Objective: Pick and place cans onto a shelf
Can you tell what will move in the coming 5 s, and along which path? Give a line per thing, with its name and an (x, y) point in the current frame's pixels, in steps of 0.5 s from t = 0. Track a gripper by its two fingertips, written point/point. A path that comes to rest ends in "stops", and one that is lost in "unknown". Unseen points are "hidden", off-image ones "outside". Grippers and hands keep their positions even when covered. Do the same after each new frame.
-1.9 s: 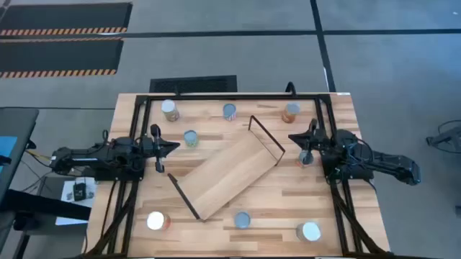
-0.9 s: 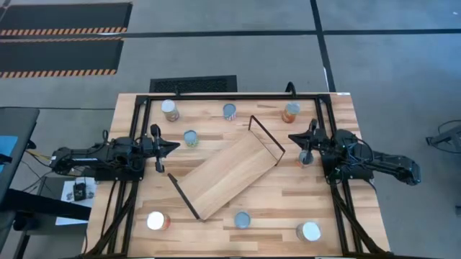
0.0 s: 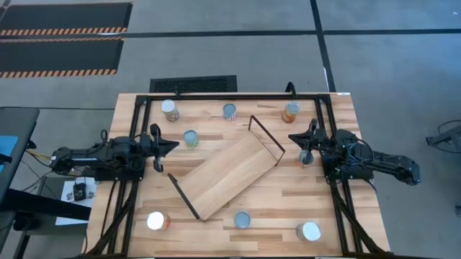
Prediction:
green-label can: (191, 139) (191, 139) (191, 139) (191, 139) (191, 139) hidden hidden (199, 160) (200, 163) (202, 167) (204, 171)
robot's left gripper: (179, 143)/(179, 143) (170, 130)/(170, 130) (169, 130)/(169, 130) (182, 138)/(182, 138) (188, 137)/(188, 138) (194, 138)/(196, 144) (194, 141)/(195, 141) (196, 156)/(196, 156) (203, 167)/(203, 167) (202, 172)/(202, 172) (207, 172)/(207, 172)

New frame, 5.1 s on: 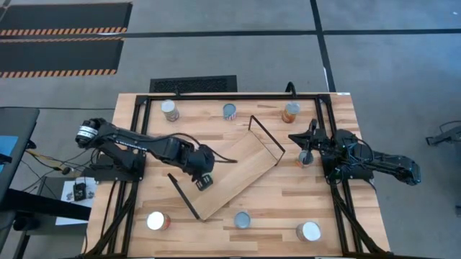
green-label can: (204, 173) hidden hidden hidden hidden hidden hidden hidden (194, 175) stops
robot's left gripper: (204, 170)/(205, 170) (204, 174)/(204, 174) (200, 176)/(200, 177) (199, 173)/(199, 174) (199, 174)/(200, 175) (202, 174)/(204, 176) (233, 176)/(233, 176) (225, 171)/(225, 171) (207, 142)/(207, 142) (203, 132)/(203, 132) (203, 131)/(203, 131)
robot's right gripper: (288, 137)/(288, 136) (288, 137)/(288, 135) (288, 137)/(288, 136) (288, 137)/(288, 136) (288, 137)/(288, 136) (288, 137)/(288, 136) (288, 137)/(288, 136) (288, 137)/(288, 136) (296, 125)/(296, 124) (302, 114)/(302, 113) (290, 118)/(290, 118)

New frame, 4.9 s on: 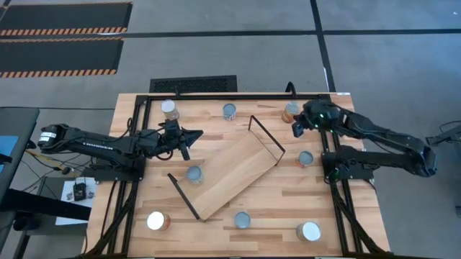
tall orange-label can: (290, 112) (290, 112) (290, 112) (290, 111) (291, 109) (281, 114) (252, 138) (227, 153) (215, 159) (212, 161) (212, 162)
robot's left gripper: (203, 131)/(203, 131) (203, 131)/(203, 131) (203, 132)/(203, 132) (202, 131)/(202, 131) (202, 131)/(202, 131) (201, 132)/(201, 132) (191, 127)/(191, 127) stops
robot's right gripper: (292, 117)/(292, 117) (290, 110)/(292, 109) (285, 114)/(291, 110) (288, 111)/(288, 110) (291, 108)/(291, 108) (284, 107)/(284, 107) (247, 136)/(247, 136) (225, 159)/(225, 159) (212, 165)/(212, 165) stops

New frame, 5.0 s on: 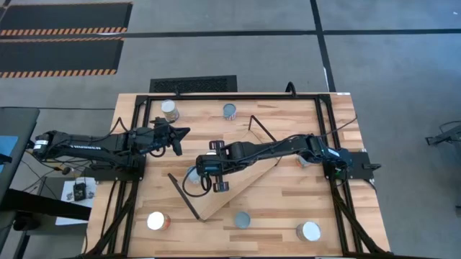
robot's right gripper: (211, 168)/(211, 167) (210, 169)/(209, 164) (216, 161)/(216, 156) (220, 136)/(220, 136) (205, 136)/(205, 136) (222, 126)/(222, 125) (269, 124)/(269, 124) (311, 138)/(311, 138) (309, 154)/(310, 154) (303, 165)/(307, 162) (301, 164)/(306, 158)

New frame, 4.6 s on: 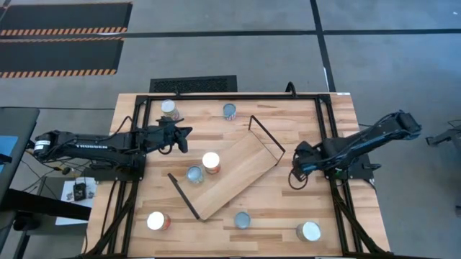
robot's left gripper: (192, 128)/(192, 128) (193, 129)/(193, 129) (193, 129)/(193, 129) (195, 133)/(195, 133) (194, 136)/(194, 136) stops
robot's right gripper: (303, 166)/(308, 161) (300, 164)/(305, 158) (302, 171)/(303, 170) (292, 199)/(293, 198) (261, 205)/(261, 205) (246, 204)/(247, 203) (249, 203)/(249, 203) (232, 164)/(232, 163) (229, 162)/(229, 162) (226, 161)/(226, 159) (223, 161)/(224, 158)

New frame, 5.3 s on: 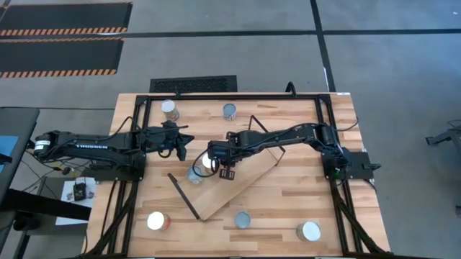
robot's right gripper: (223, 161)/(224, 158) (225, 161)/(226, 156) (227, 159)/(228, 155) (238, 193)/(238, 192) (281, 237)/(282, 236) (305, 234)/(313, 229) (302, 238)/(310, 232) (305, 233)/(310, 230) (302, 225)/(303, 225) (285, 212)/(285, 211) (265, 191)/(266, 191)

